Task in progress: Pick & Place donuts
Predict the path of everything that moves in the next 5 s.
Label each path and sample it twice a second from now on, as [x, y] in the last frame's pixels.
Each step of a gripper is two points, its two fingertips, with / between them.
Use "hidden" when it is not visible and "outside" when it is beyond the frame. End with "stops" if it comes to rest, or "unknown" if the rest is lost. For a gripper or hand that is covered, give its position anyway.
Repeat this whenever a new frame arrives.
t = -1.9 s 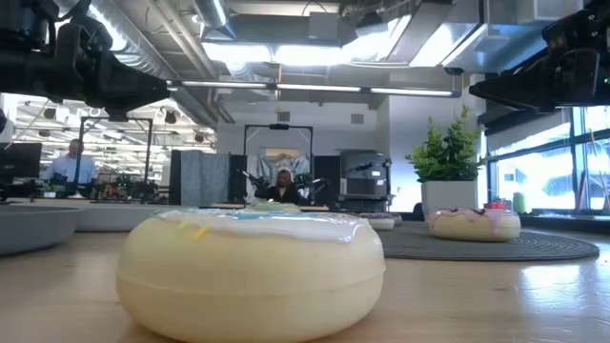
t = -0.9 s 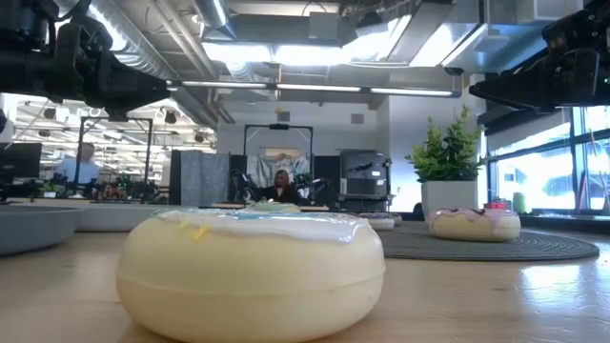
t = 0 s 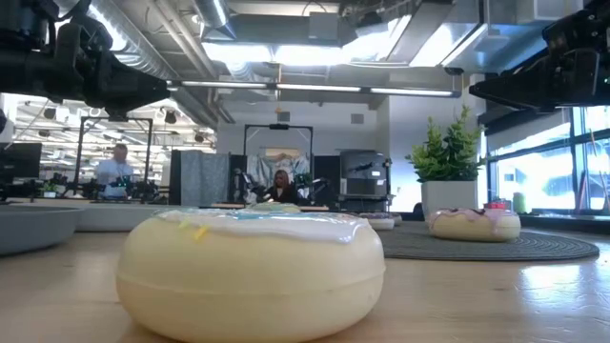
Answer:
robot's left gripper: [169, 94]/[166, 87] [169, 94]/[166, 87] [169, 94]/[166, 87] [169, 94]/[166, 87] [169, 94]/[166, 87] [169, 94]/[166, 87] [170, 81]/[167, 72] [167, 73]/[157, 58] [174, 86]/[169, 65] [220, 132]/[228, 124] [255, 203]/[266, 202]

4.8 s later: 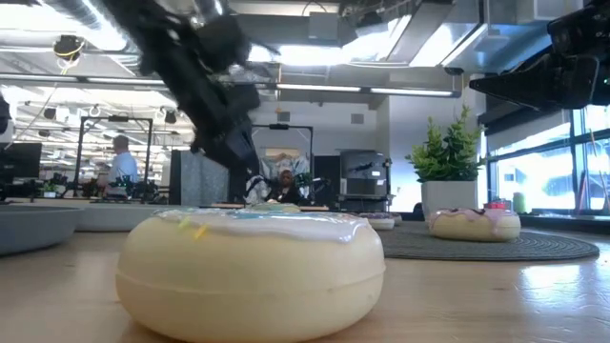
green-iced donut: [273, 213] [273, 213] [259, 201] [191, 152] [161, 174] [132, 195] [131, 198] [130, 205] stops
robot's left gripper: [249, 180]/[260, 177] [258, 213]/[270, 213] [265, 201]/[268, 200] [183, 154]/[185, 153] [134, 187]/[137, 186] [128, 192]/[131, 192] [125, 193]/[132, 192] [120, 193]/[131, 192] [187, 149]/[198, 143] [287, 122]/[288, 108] [333, 190]/[336, 185]

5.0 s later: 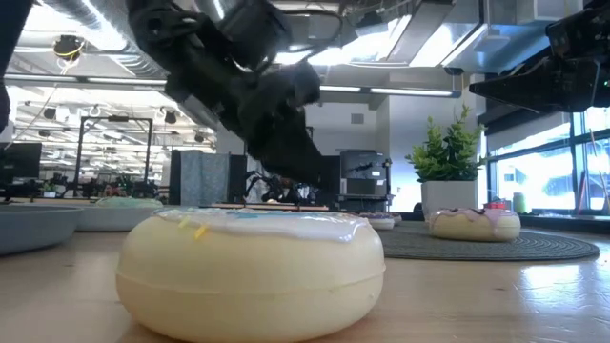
small golden donut: hidden hidden hidden [207, 146] [65, 145] hidden hidden hidden hidden hidden hidden
robot's left gripper: [333, 190]/[336, 185] [332, 222]/[333, 219] [325, 214]/[325, 213] [200, 151]/[200, 150] [48, 148]/[47, 147] outside outside outside [7, 172]/outside [226, 108]/[225, 96] [259, 114]/[259, 106]

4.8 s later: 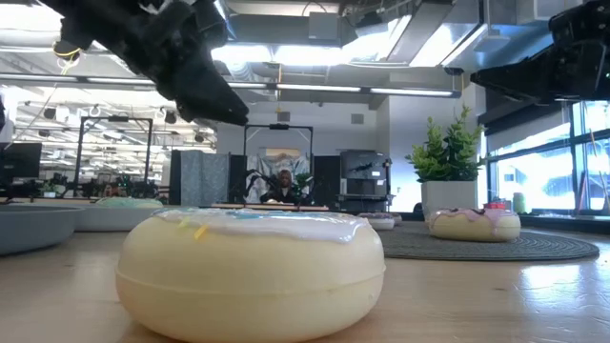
large white-iced donut with sprinkles: [251, 274] [251, 274] [251, 265] [252, 241] [253, 217] [258, 208] [261, 203] [252, 179] [172, 131] [138, 171] [134, 192]
robot's left gripper: [248, 121]/[248, 114] [258, 111]/[258, 102] [287, 101]/[276, 87] [309, 166]/[287, 146] [296, 219]/[272, 210] [291, 232]/[274, 230] [290, 232]/[278, 229] [277, 197]/[276, 197] [171, 130]/[171, 130] [135, 174]/[135, 174] [141, 185]/[142, 185]
robot's right gripper: [477, 76]/[471, 79] [477, 80]/[470, 87] [476, 81]/[470, 87] stops

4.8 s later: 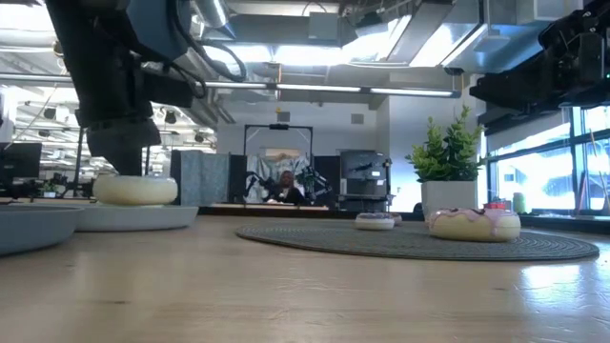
large white-iced donut with sprinkles: [134, 190] [134, 196] [134, 203] [135, 208] stops
robot's left gripper: [138, 183]/[138, 184] [130, 197]/[130, 197] [133, 200]/[134, 202] [134, 197]/[137, 204] [134, 193]/[139, 203] [218, 155]/[226, 156] [307, 134]/[313, 127] [309, 138]/[314, 136] [353, 153]/[361, 148] [363, 194]/[373, 193] [359, 199]/[370, 197]
robot's right gripper: [476, 85]/[470, 92] [476, 85]/[470, 92] [476, 85]/[470, 92] [476, 85]/[470, 92] [476, 85]/[470, 92] [476, 85]/[470, 92] [476, 86]/[470, 92] [475, 87]/[470, 93] [473, 98]/[467, 101] [470, 110]/[465, 114] [470, 111]/[465, 115]

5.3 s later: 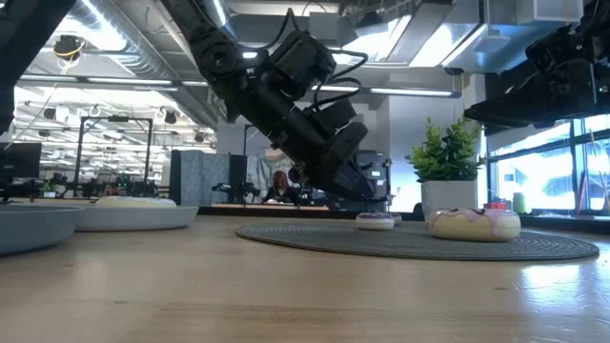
small purple-iced donut: [375, 221] [375, 221] [373, 213] [328, 183] [180, 160] [55, 165] hidden hidden hidden hidden hidden
robot's left gripper: [360, 200]/[371, 198] [360, 218]/[371, 217] [365, 219]/[369, 219] [334, 170]/[335, 170] [188, 153]/[189, 152] [28, 172]/[28, 171] outside outside outside outside outside

